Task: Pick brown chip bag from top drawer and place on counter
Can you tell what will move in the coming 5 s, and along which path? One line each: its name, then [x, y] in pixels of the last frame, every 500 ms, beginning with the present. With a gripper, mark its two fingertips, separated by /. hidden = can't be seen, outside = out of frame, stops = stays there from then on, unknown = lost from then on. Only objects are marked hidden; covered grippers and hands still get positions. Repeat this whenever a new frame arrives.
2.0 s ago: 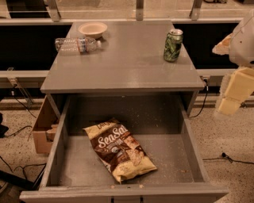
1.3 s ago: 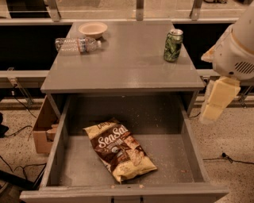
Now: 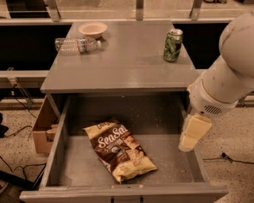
robot gripper: [185, 149]/[183, 139] [170, 153]/[168, 144] [154, 158]/[153, 148] [140, 162]/[139, 153] [128, 169]/[128, 159] [125, 169]/[125, 158] [124, 165]/[123, 158] [124, 163]/[124, 160] [124, 163]/[124, 160] [125, 165]/[125, 163] [127, 164]/[127, 161]

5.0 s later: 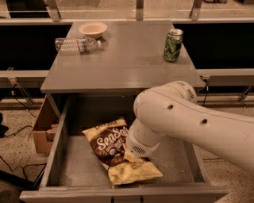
brown chip bag: [121, 153] [127, 144] [132, 120] [133, 83] [121, 48] [118, 28] [133, 31] [139, 43] [139, 48] [136, 51] [133, 54]
robot gripper: [127, 164]/[127, 161] [133, 154]/[133, 151] [140, 127]/[139, 124] [141, 89]/[141, 86] [130, 52]/[130, 49] [126, 29]/[126, 27] [140, 29]/[140, 27] [144, 42]/[144, 40] [144, 47]/[143, 45] [141, 50]/[141, 48] [138, 53]/[138, 51]

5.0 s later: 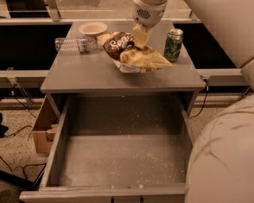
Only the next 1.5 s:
brown chip bag: [133, 54] [132, 59] [131, 65] [131, 68]
robot gripper: [138, 53]/[138, 51] [134, 56]/[135, 52] [130, 60]/[131, 53] [128, 62]/[129, 54]

